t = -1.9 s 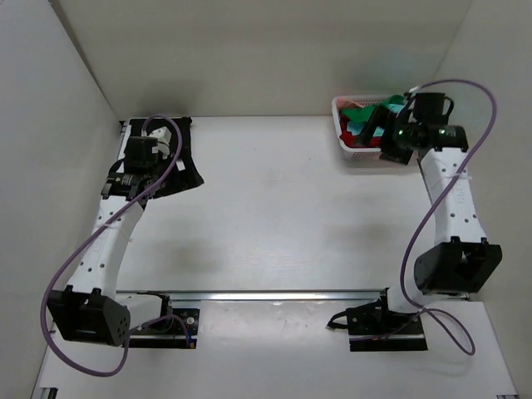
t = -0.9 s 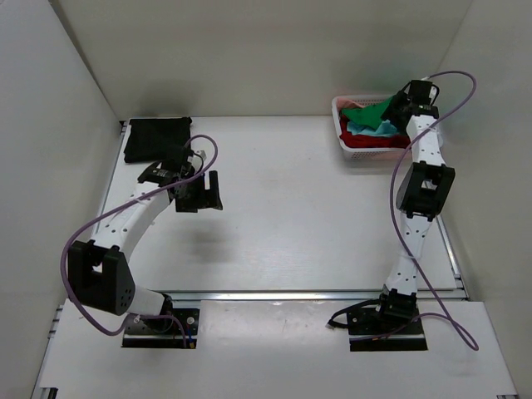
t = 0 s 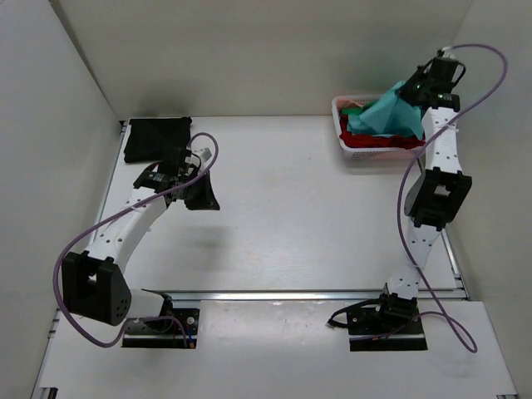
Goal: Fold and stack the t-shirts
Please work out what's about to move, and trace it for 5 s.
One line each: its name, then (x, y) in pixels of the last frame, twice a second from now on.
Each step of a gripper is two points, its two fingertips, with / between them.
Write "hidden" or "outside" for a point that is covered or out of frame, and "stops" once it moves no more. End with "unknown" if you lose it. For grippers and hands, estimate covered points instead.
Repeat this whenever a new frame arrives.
teal t-shirt: (386, 114) (369, 79) (317, 201) (309, 213) (308, 214) (301, 214) (259, 214) (256, 231) (256, 230) (254, 229) (261, 144)
green t-shirt: (366, 108) hidden (381, 99) (381, 99) (381, 99) (381, 99) (381, 99) (381, 99) (381, 99) (381, 99) hidden
robot's left gripper: (219, 207)/(219, 207) (215, 164)/(215, 164) (199, 173)/(210, 169) (260, 225)/(261, 225) (271, 232)/(285, 225) (283, 222)/(283, 222) (216, 157)/(216, 157) (222, 203)/(222, 203) (219, 204)/(219, 204) (215, 208)/(215, 208) (208, 133)/(208, 133)
robot's right gripper: (396, 89)/(398, 91) (431, 19)/(435, 19) (274, 140)/(283, 141) (333, 176)/(348, 179) (348, 189)/(363, 193) (359, 197)/(373, 202) (339, 227)/(353, 231) (306, 253)/(320, 253) (298, 280)/(313, 278) (294, 276)/(298, 275) (304, 146)/(307, 146)

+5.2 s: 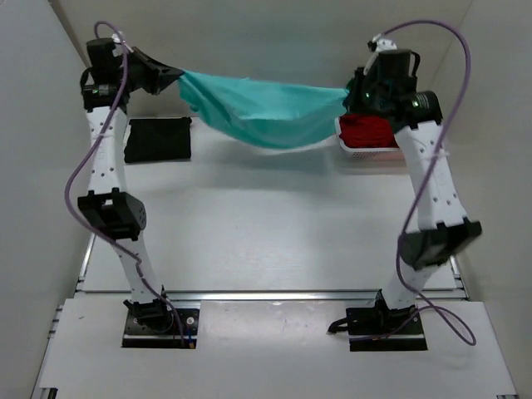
teal t-shirt: (264, 108) (258, 155) (268, 188) (268, 184) (274, 152) (265, 125) (260, 135) (250, 114) (254, 161) (258, 214) (258, 210)
robot's left gripper: (182, 72)/(182, 72) (202, 185)/(204, 182) (197, 236)/(206, 225) (190, 245)/(201, 237) (188, 143)/(188, 143) (112, 22)/(112, 22) (175, 68)/(175, 68) (149, 55)/(149, 55) (186, 186)/(186, 186) (189, 238)/(189, 238) (184, 237)/(184, 237)
robot's right gripper: (343, 103)/(346, 103) (339, 211)/(341, 211) (343, 233)/(346, 233) (342, 232)/(344, 232) (358, 123)/(361, 123) (409, 47)/(413, 47) (343, 84)/(346, 84) (354, 72)/(357, 72) (339, 195)/(341, 195) (342, 265)/(344, 265) (341, 248)/(343, 249)

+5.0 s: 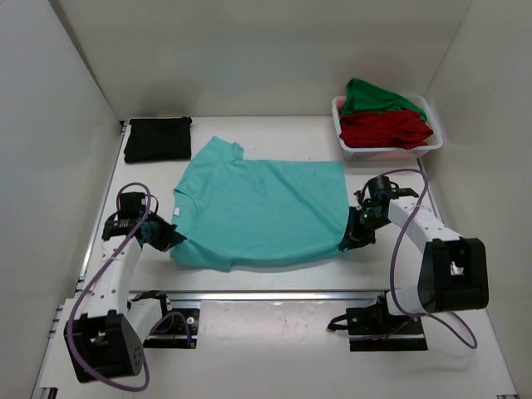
teal t-shirt: (258, 210) (258, 203) (258, 203) (258, 203) (258, 224) stops
robot's left gripper: (184, 237)/(184, 237) (184, 216)/(184, 216) (180, 200)/(186, 189) (200, 216)/(207, 208) (195, 246)/(204, 238) (201, 174)/(201, 174) (188, 172)/(201, 165) (194, 172)/(208, 166) (208, 172)/(208, 172) (207, 173)/(207, 173) (199, 167)/(199, 167)
robot's right gripper: (341, 248)/(343, 249) (341, 230)/(344, 232) (350, 210)/(362, 214) (327, 217)/(337, 219) (329, 249)/(340, 252) (331, 219)/(342, 222) (335, 195)/(345, 198) (340, 188)/(352, 192) (337, 176)/(339, 177) (337, 175)/(339, 176) (346, 174)/(348, 175)

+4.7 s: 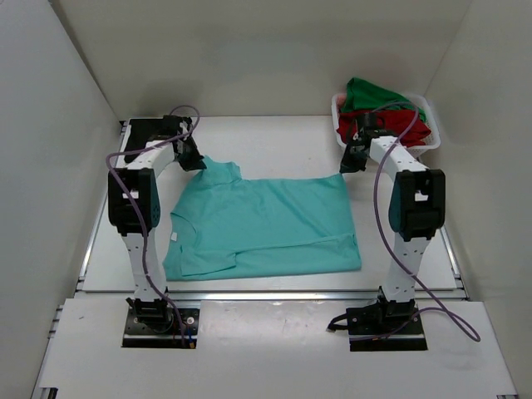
teal t-shirt: (259, 225) (260, 230) (260, 238) (261, 242) (261, 244) (272, 227) (271, 209) (264, 205) stops
robot's left gripper: (204, 167)/(204, 167) (197, 182)/(197, 182) (192, 204)/(192, 204) (191, 227)/(191, 227) (189, 225)/(195, 221) (217, 221)/(223, 218) (255, 159)/(256, 159) (264, 148)/(266, 146) (250, 174)/(255, 173) (213, 268)/(223, 264) (232, 267)/(238, 265)
robot's right gripper: (341, 171)/(343, 171) (348, 187)/(351, 187) (356, 212)/(358, 213) (356, 227)/(359, 228) (348, 202)/(357, 205) (330, 222)/(337, 224) (304, 256)/(310, 258) (279, 260)/(284, 261) (301, 238)/(321, 238) (302, 271)/(319, 271) (290, 274)/(297, 274)

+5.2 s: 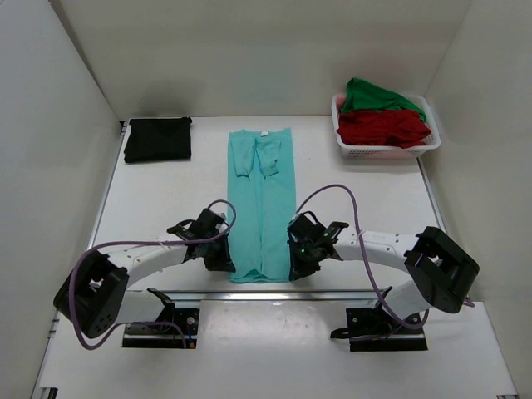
teal t-shirt: (262, 206) (261, 195) (259, 184) (259, 184) (259, 183) (259, 182) (261, 197) (264, 195) (265, 177) stops
robot's left gripper: (234, 269)/(234, 269) (229, 244)/(229, 244) (230, 199)/(232, 197) (217, 196)/(226, 187) (214, 228)/(228, 219) (228, 225)/(228, 225) (227, 226)/(227, 226) (227, 212)/(227, 212) (223, 158)/(230, 152) (221, 187)/(232, 175) (224, 189)/(236, 176)
robot's right gripper: (290, 278)/(293, 278) (287, 247)/(289, 247) (290, 194)/(292, 195) (295, 190)/(306, 195) (284, 227)/(298, 231) (286, 221)/(289, 221) (289, 232)/(292, 232) (303, 214)/(305, 214) (296, 142)/(305, 147) (303, 164)/(313, 168) (301, 159)/(310, 162)

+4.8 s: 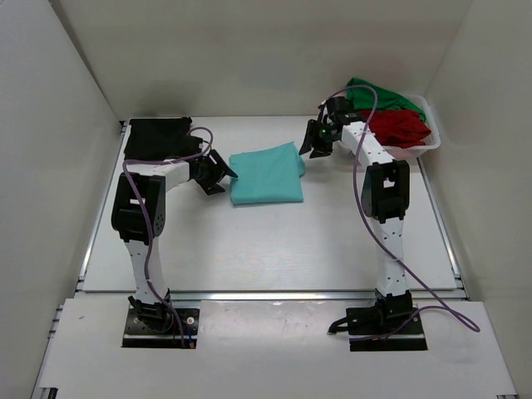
teal t-shirt: (267, 175) (263, 179) (259, 187) (255, 195) (257, 196) (260, 192) (261, 193) (262, 193) (226, 161) (187, 133) (170, 131)
robot's left gripper: (224, 189)/(236, 176) (226, 185)/(238, 172) (229, 184)/(238, 174) (232, 189)/(241, 180) (231, 193)/(239, 184) (237, 200)/(249, 191) (217, 185)/(235, 176) (237, 192)/(238, 192) (212, 149)/(212, 149) (166, 112)/(166, 112) (139, 129)/(140, 129)
robot's right gripper: (301, 154)/(311, 157) (301, 171)/(303, 171) (294, 189)/(295, 190) (278, 207)/(280, 208) (287, 201)/(288, 202) (292, 187)/(298, 190) (307, 179)/(313, 183) (319, 180)/(324, 184) (335, 168)/(340, 172) (329, 172)/(333, 176) (319, 177)/(324, 181)

